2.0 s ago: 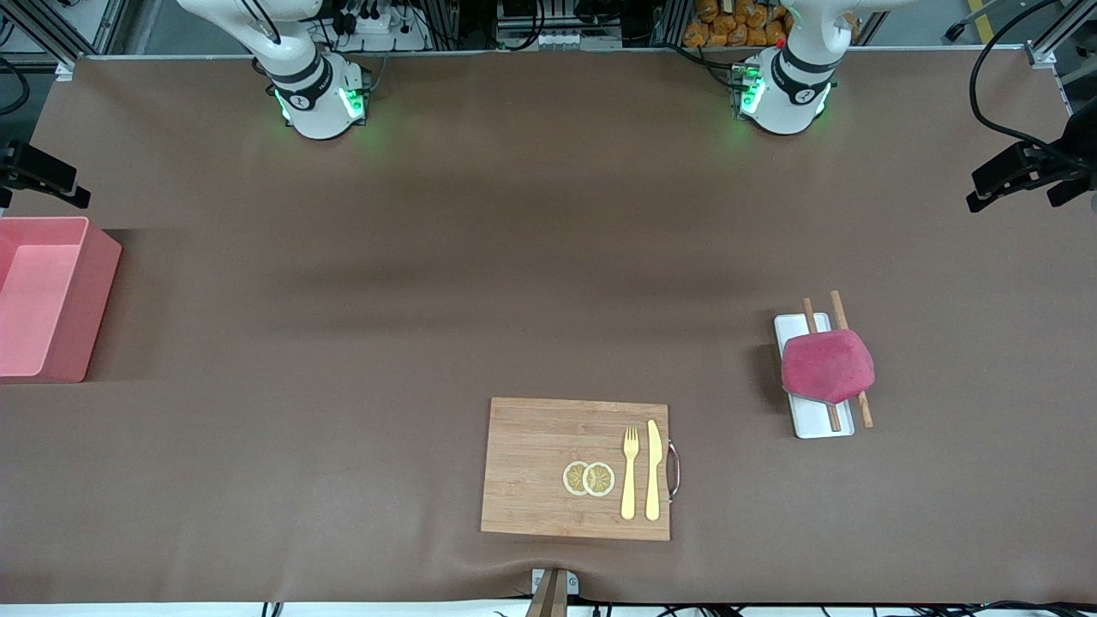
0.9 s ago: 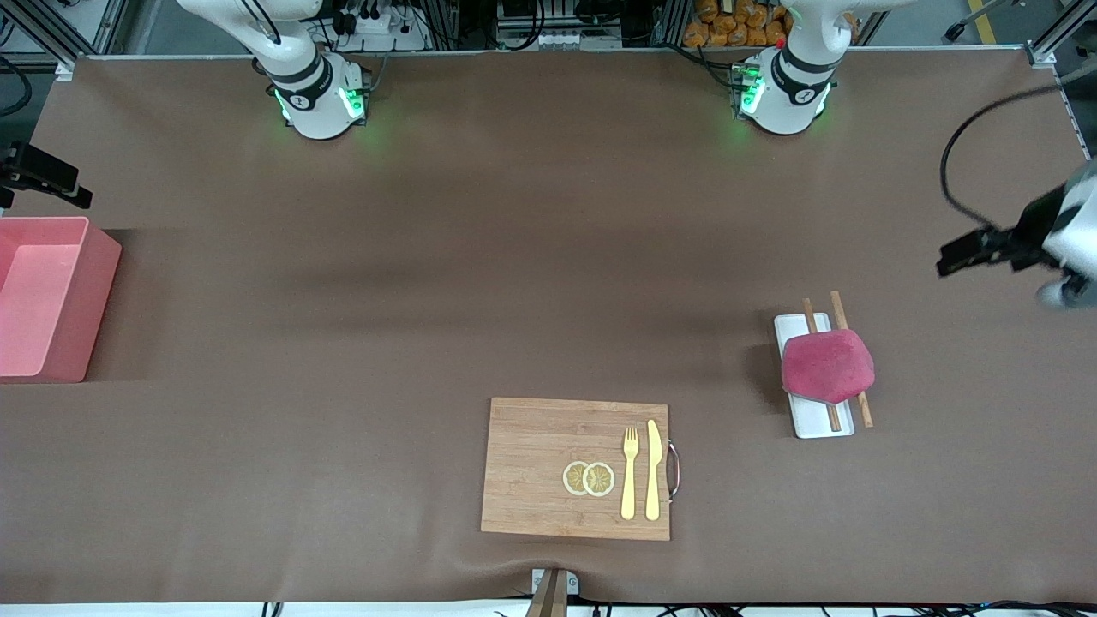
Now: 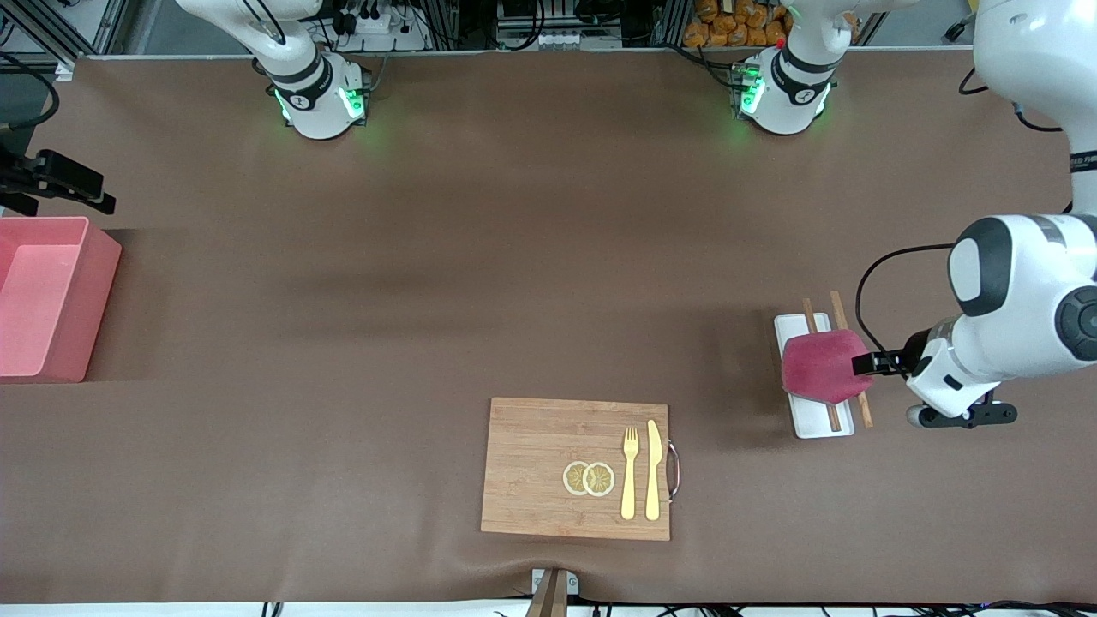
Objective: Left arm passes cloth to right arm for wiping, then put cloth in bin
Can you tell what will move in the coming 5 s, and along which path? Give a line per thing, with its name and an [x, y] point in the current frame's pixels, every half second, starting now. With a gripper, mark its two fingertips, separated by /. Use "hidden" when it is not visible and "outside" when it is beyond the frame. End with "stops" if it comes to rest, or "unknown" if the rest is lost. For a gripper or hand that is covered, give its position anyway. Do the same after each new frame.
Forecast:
pink cloth: [828, 365] [828, 365] [828, 365] [807, 363] [766, 358] [726, 354] [628, 341] [527, 327] [502, 329] [491, 323] [461, 328]
robot's left gripper: [859, 370]/[907, 367] [851, 379]/[886, 376] [856, 379]/[873, 378] [862, 379]/[864, 379] [856, 384]/[858, 384] [759, 359]/[761, 358] [633, 322]/[635, 321] [545, 314]/[546, 313] [517, 316]/[517, 314] [508, 312]/[508, 310] [508, 318]/[509, 307]
robot's right gripper: [40, 210]/[112, 207] [50, 214]/[121, 211] [91, 227]/[158, 220] [219, 282]/[278, 267] [265, 304]/[318, 289] [317, 304]/[368, 302] [365, 305]/[408, 326] [428, 308]/[460, 344] [452, 311]/[481, 348] [472, 317]/[490, 338] [478, 330]/[479, 331]

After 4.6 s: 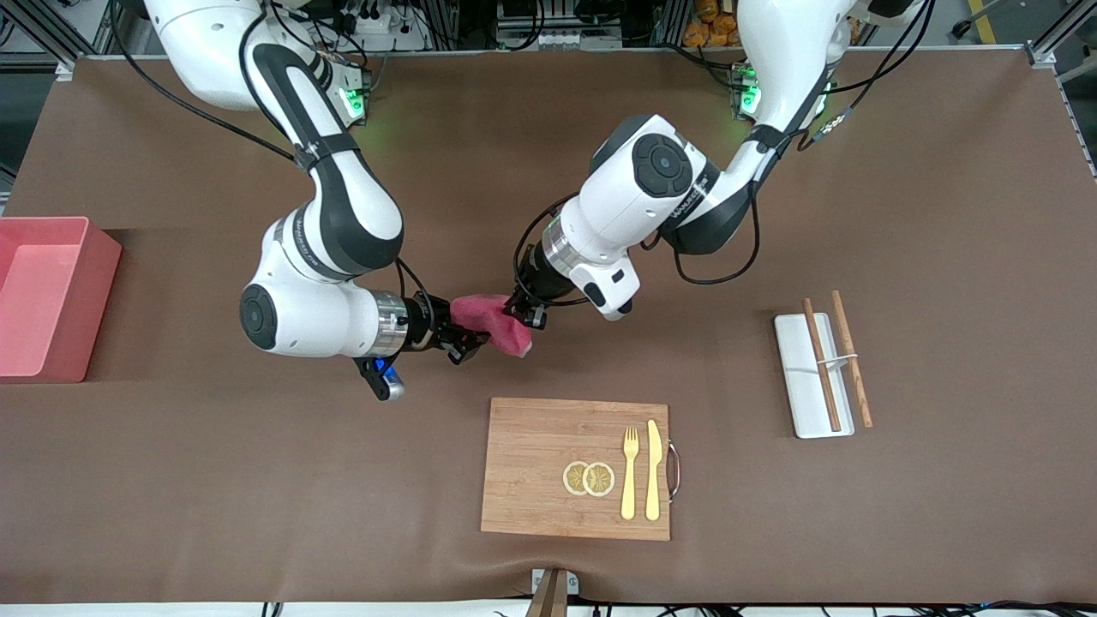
pink cloth: [490, 322] [457, 328] [424, 335] [352, 346] [216, 336] [127, 313] [163, 326] [225, 329] [286, 333] [229, 309] [88, 281]
robot's left gripper: [508, 312]/[508, 310] [508, 321]/[509, 305] [538, 326]/[541, 271] [655, 304]/[669, 247] [785, 305]/[814, 257] [875, 299]/[926, 266] [935, 272]/[1005, 259] [968, 248]/[1043, 238] [957, 246]/[1032, 238] stops
robot's right gripper: [474, 319]/[489, 337] [476, 330]/[477, 331] [427, 331]/[428, 331] [326, 351]/[327, 351] [195, 342]/[196, 342] [101, 317]/[102, 317] [151, 333]/[152, 332] [280, 348]/[281, 348] [362, 358]/[364, 357] [208, 297]/[209, 297] [44, 270]/[46, 269]

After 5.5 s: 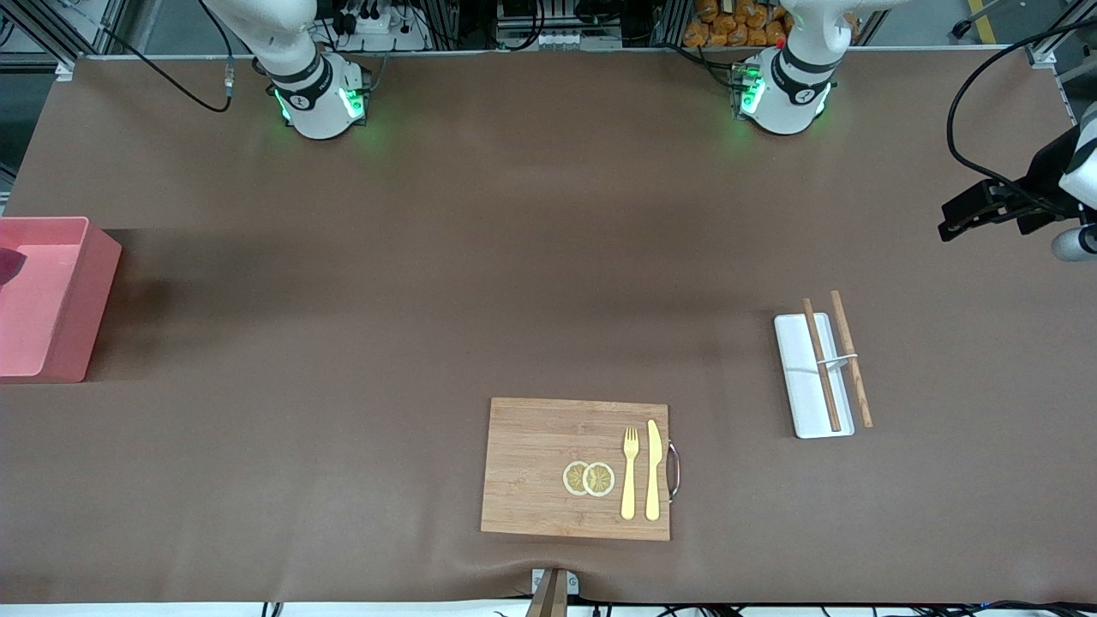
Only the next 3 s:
pink cloth: [3, 267] [30, 312] stops
robot's left gripper: [946, 236]/[1019, 228] [949, 218]/[1023, 213] [948, 217]/[1022, 211] [949, 216]/[1023, 211] [950, 215]/[1024, 210] [959, 210]/[1035, 204] [968, 208]/[1045, 202]
robot's right gripper: outside outside [10, 307]/[65, 284] [64, 244]/[128, 237] [81, 212]/[146, 213] [41, 188]/[111, 192] [30, 192]/[101, 195]

